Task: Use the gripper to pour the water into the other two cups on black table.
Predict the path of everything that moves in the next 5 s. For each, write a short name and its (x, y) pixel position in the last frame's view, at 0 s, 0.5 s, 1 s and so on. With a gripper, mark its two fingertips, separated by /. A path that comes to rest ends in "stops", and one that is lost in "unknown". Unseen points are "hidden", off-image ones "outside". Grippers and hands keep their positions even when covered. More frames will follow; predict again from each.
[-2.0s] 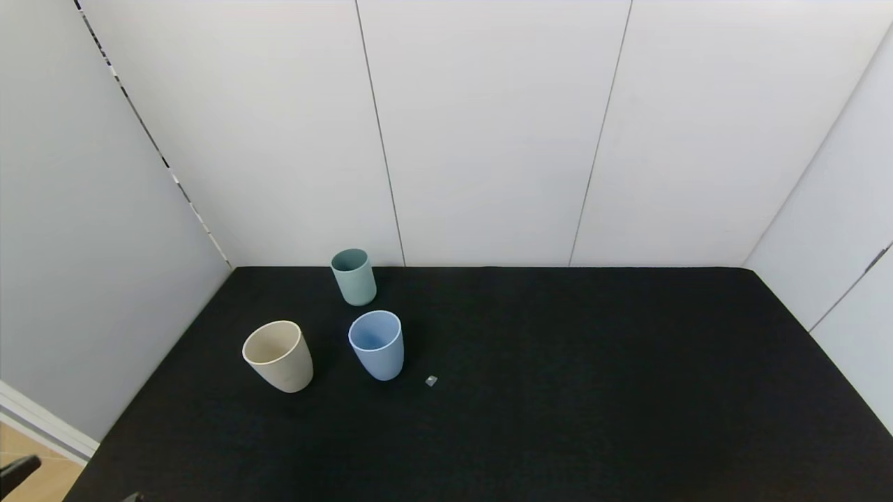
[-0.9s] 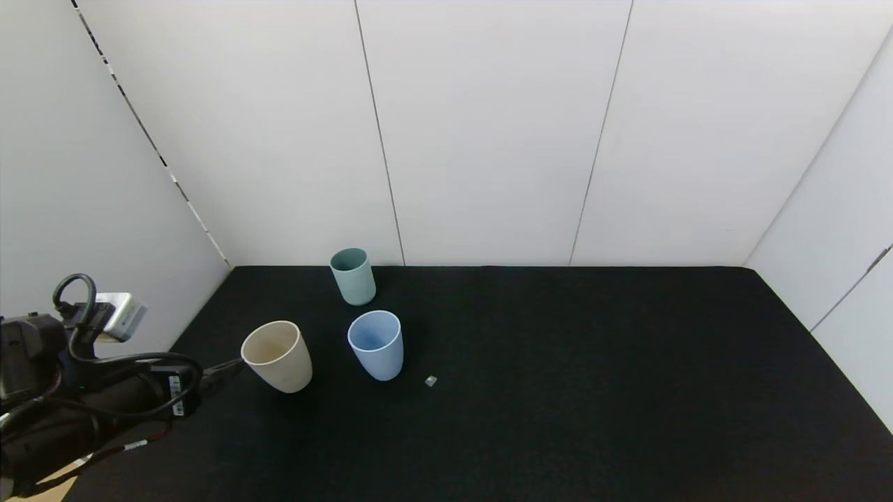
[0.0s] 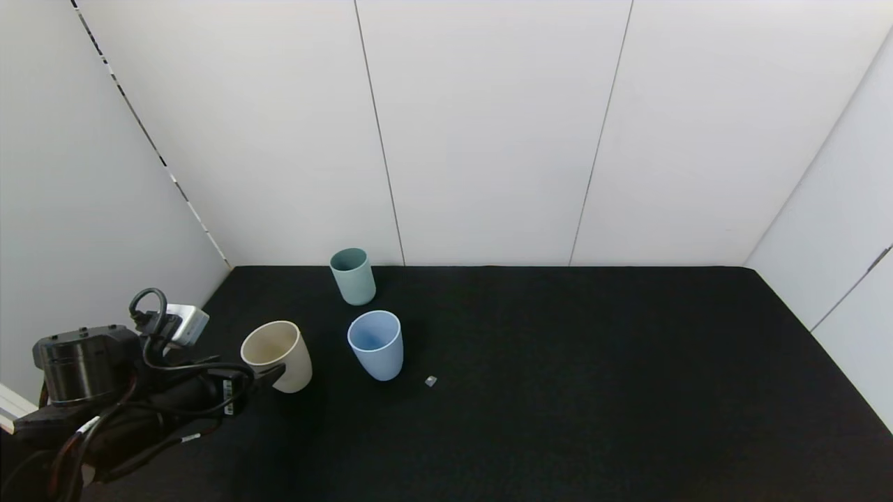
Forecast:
cream cup: (278, 357) (278, 357) (278, 357) (278, 357) (278, 357) (280, 354) (278, 349) (276, 340) (271, 301) (266, 270) (269, 261)
robot's left gripper: (217, 364)/(279, 369) (240, 367)/(298, 373) (248, 351)/(304, 357) (257, 345)/(312, 352) (259, 343)/(313, 350) (264, 339)/(305, 344) (263, 340)/(303, 345) (259, 327)/(299, 333) (255, 283)/(295, 294) (248, 252)/(286, 266) (257, 244)/(293, 262)

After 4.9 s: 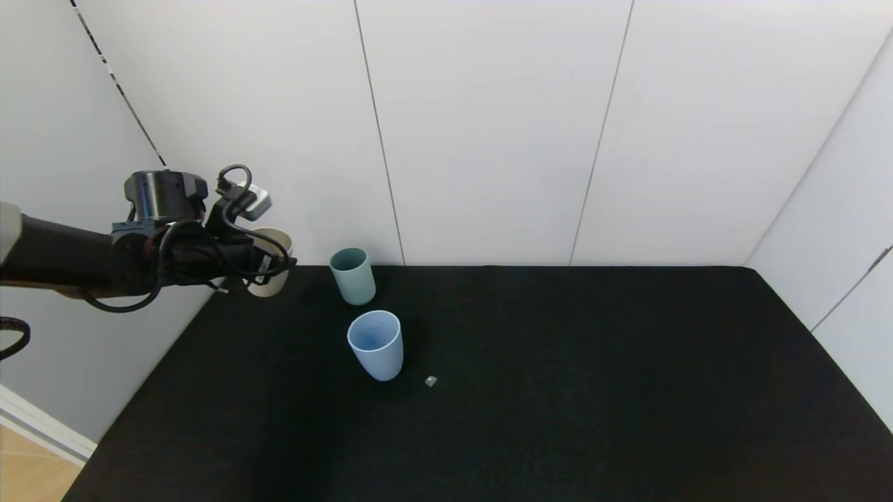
cream cup: (266, 262) (277, 258) (290, 255) (298, 256) (302, 252) (306, 247) (309, 244) (314, 243) stops
robot's left gripper: (252, 244)/(288, 261) (265, 238)/(299, 259) (279, 236)/(310, 260) (287, 235)/(316, 262) (289, 231)/(315, 262) (288, 224)/(312, 257) (286, 220)/(308, 254) (290, 217)/(309, 253) (291, 215)/(309, 250) stops

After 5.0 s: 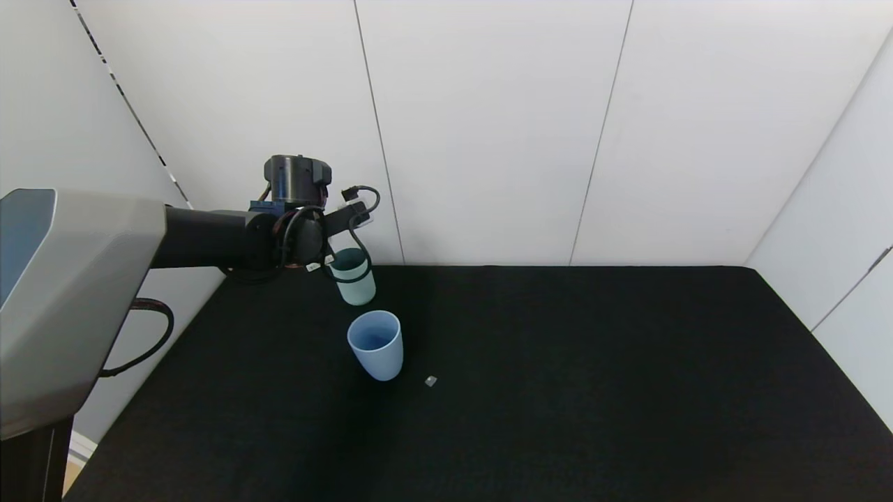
cream cup: (320, 240) (308, 245) (289, 261) (267, 282) (254, 307) (255, 319) (274, 317) (291, 314) (304, 312) (317, 309) (327, 307)
robot's left gripper: (295, 214)/(315, 249) (286, 220)/(316, 250) (277, 236)/(314, 263) (245, 259)/(292, 283) (218, 294)/(268, 321) (240, 295)/(284, 329) (262, 287)/(299, 324) (285, 285)/(317, 323) (293, 283)/(321, 323) (307, 278)/(331, 320) (315, 277)/(334, 320)

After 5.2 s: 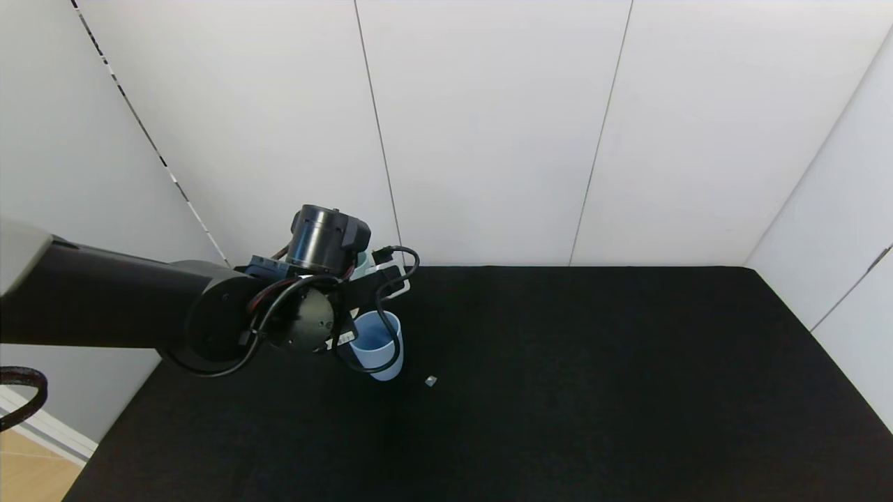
cream cup: (331, 307) (339, 308) (342, 309) (346, 310) (343, 315) (323, 329) (316, 327) (356, 326) (418, 332) (462, 325) (485, 325)
robot's left gripper: (318, 276)/(336, 319) (320, 273)/(333, 318) (326, 274)/(335, 320) (328, 272)/(336, 318) (324, 279)/(340, 323) (309, 300)/(344, 333) (290, 299)/(339, 317) (334, 306)/(383, 320) (397, 311)/(446, 324) (449, 300)/(493, 310) (468, 304)/(508, 313)

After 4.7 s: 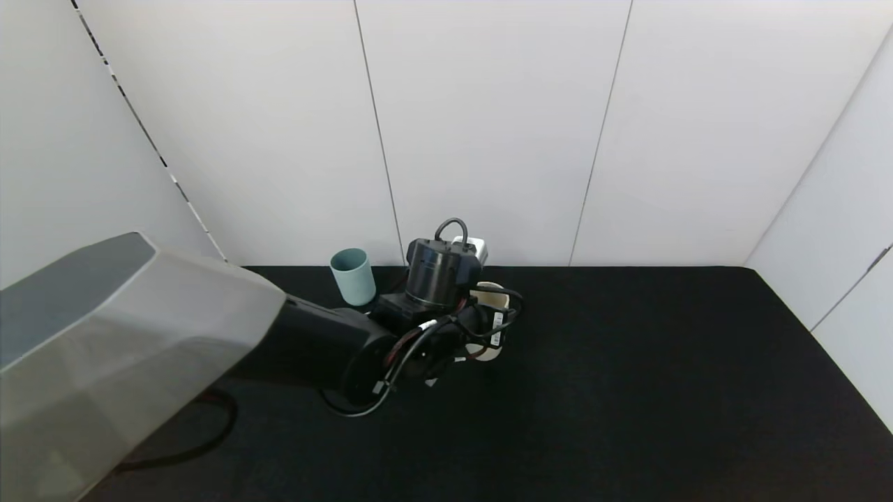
robot's left gripper: (463, 303)/(504, 313) (468, 308)/(507, 318) (466, 312)/(505, 321) (467, 317)/(505, 326) (462, 317)/(509, 329) (458, 312)/(509, 325) (451, 301)/(505, 313) (443, 287)/(501, 299) (402, 266)/(467, 281) (322, 288)/(399, 305) (216, 333)/(311, 353)

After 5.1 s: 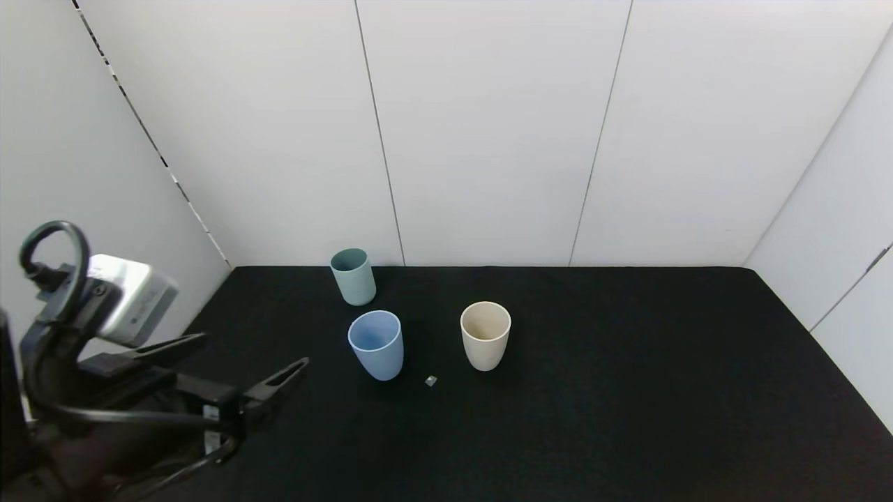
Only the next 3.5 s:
robot's left gripper: (199, 340)/(297, 361) (91, 380)/(197, 406) (36, 426)/(135, 450) outside outside outside outside outside

